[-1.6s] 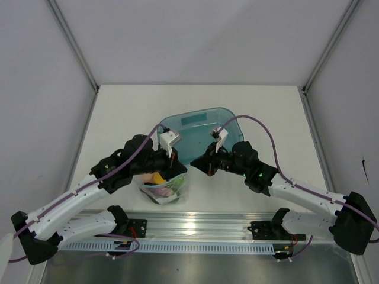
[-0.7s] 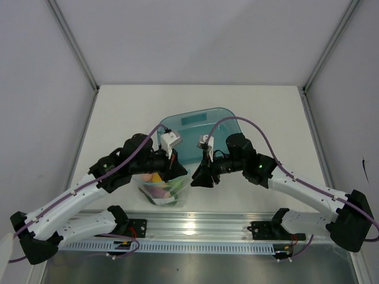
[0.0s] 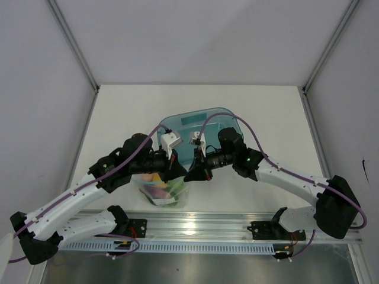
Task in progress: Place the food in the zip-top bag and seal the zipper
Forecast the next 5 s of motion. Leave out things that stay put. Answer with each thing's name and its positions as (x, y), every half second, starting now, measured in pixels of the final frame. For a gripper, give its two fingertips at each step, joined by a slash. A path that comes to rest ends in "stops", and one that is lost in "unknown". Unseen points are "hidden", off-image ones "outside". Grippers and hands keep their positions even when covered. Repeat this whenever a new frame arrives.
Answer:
clear zip-top bag with toy food: (162, 188) (158, 185) (155, 181) (155, 182) (158, 183) (160, 185) (163, 186) (165, 187) (168, 188) (170, 189) (171, 188)
robot's left gripper: (187, 173)/(187, 173) (186, 172)/(186, 172) (180, 164)/(180, 164) (178, 165)/(178, 165) (180, 166)/(180, 166) (185, 171)/(185, 171) (189, 166)/(191, 169) (182, 165)/(188, 174) (183, 167)/(187, 173) (188, 169)/(190, 171) (190, 168)/(190, 168)
robot's right gripper: (184, 179)/(184, 179) (182, 180)/(182, 180) (177, 163)/(177, 163) (179, 166)/(184, 159) (187, 178)/(192, 165) (181, 181)/(182, 171) (180, 179)/(180, 179) (181, 179)/(181, 179) (181, 179)/(181, 179) (181, 179)/(181, 179) (181, 175)/(181, 175)

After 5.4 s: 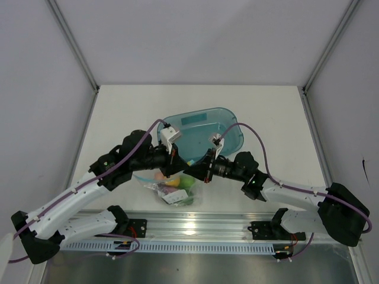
robot's left gripper: (188, 166)/(188, 166) (183, 161)/(191, 171) (182, 168)/(186, 173) (182, 172)/(182, 172) (182, 171)/(183, 173) (185, 164)/(189, 168) (191, 164)/(193, 166) (192, 164)/(192, 164) (191, 163)/(191, 163) stops
robot's right gripper: (183, 169)/(183, 169) (183, 174)/(183, 174) (184, 174)/(184, 174) (186, 174)/(186, 171) (190, 169)/(190, 169) (190, 168)/(190, 168) (189, 168)/(189, 168) (189, 168)/(189, 168) (189, 165)/(189, 165) (192, 161)/(192, 161) (190, 163)/(190, 163)

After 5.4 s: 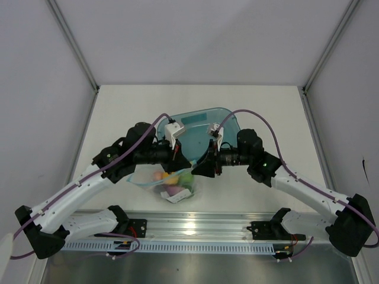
clear zip-top bag with toy food: (169, 182) (169, 183) (169, 185) (168, 183) (166, 179) (167, 179) (170, 178) (172, 179) (172, 186) (171, 191) (172, 193)
robot's left gripper: (190, 165)/(190, 165) (191, 168)/(191, 168) (190, 168)/(190, 168) (183, 163)/(183, 163) (183, 159)/(187, 163) (176, 159)/(185, 167) (172, 163)/(176, 166) (174, 166)/(174, 166) (175, 174)/(175, 174) (175, 179)/(175, 179) (177, 181)/(177, 181)
robot's right gripper: (191, 172)/(192, 167) (190, 180)/(190, 177) (186, 178)/(186, 178) (181, 168)/(181, 168) (181, 162)/(181, 162) (180, 166)/(180, 166) (183, 164)/(183, 164) (186, 168)/(189, 167) (191, 159)/(195, 154) (189, 167)/(190, 162) (187, 169)/(187, 165)

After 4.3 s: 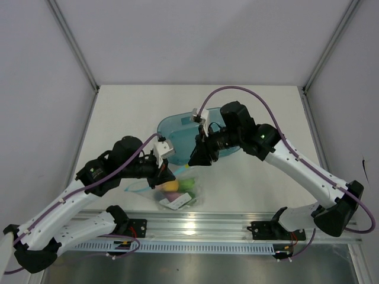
robot's left gripper: (175, 178)/(175, 178) (177, 180)/(177, 180) (180, 184)/(180, 184) stops
robot's right gripper: (189, 164)/(190, 158) (188, 171)/(189, 166) (188, 171)/(188, 168) (191, 177)/(191, 173) (191, 174)/(191, 174) (188, 176)/(188, 176) (183, 174)/(184, 172) (191, 181)/(194, 173) (191, 177)/(191, 176) stops

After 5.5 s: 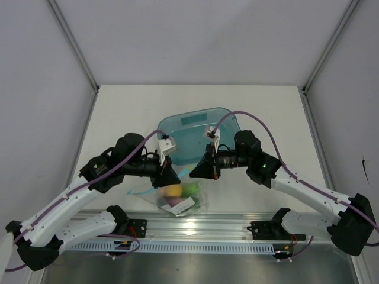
robot's left gripper: (179, 179)/(180, 181) (183, 167)/(188, 175) (190, 163)/(192, 167) (192, 163)/(194, 166) (193, 165)/(193, 165) (194, 166)/(194, 166) (191, 168)/(191, 168) (191, 167)/(191, 167) (192, 170)/(192, 170) stops
robot's right gripper: (190, 174)/(190, 174) (190, 174)/(190, 174) (190, 172)/(190, 172) (189, 172)/(189, 172) (189, 171)/(189, 171) (192, 168)/(192, 168) (196, 164)/(196, 164) (195, 173)/(201, 163) (192, 183)/(195, 173) (191, 180)/(191, 175) (188, 180)/(187, 180)

